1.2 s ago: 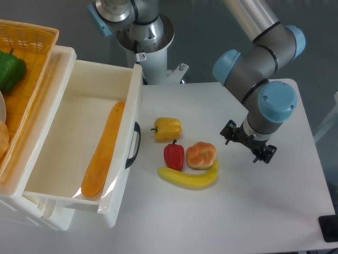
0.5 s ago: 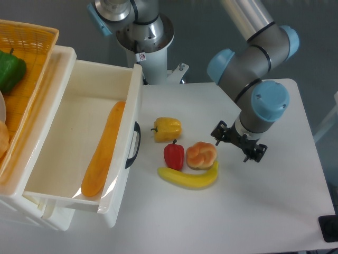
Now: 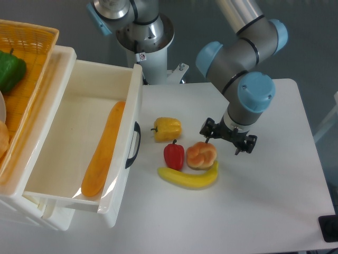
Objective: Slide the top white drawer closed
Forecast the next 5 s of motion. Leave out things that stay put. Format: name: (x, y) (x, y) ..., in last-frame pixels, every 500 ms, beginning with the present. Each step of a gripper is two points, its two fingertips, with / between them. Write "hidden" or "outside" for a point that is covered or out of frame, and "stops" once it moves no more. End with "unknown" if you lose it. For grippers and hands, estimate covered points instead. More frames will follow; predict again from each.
white drawer with black handle: (88, 139) (88, 139) (88, 139) (88, 139) (88, 139) (87, 138) (85, 138) (80, 137) (73, 136) (63, 136) (55, 134)
long orange baguette: (104, 149) (104, 149) (104, 149) (104, 149) (104, 149) (103, 149) (101, 147) (94, 145) (81, 144) (69, 143) hidden
gripper: (236, 151)/(209, 140) (212, 153)/(190, 147) (181, 145)/(181, 145) (163, 147)/(163, 147) (151, 151)/(151, 151) (141, 150)/(141, 150) (137, 144)/(137, 144) (129, 144)/(129, 144) (117, 144)/(117, 144) (99, 143)/(99, 143) (86, 141)/(86, 141)

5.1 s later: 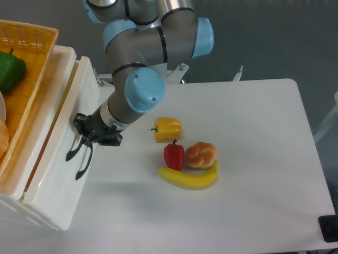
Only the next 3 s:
gripper: (84, 141)/(84, 141) (81, 141)/(81, 141) (79, 142)/(79, 142) (82, 145)/(78, 143) (131, 152)/(108, 142) (201, 136)/(170, 129) (252, 125)/(221, 116)

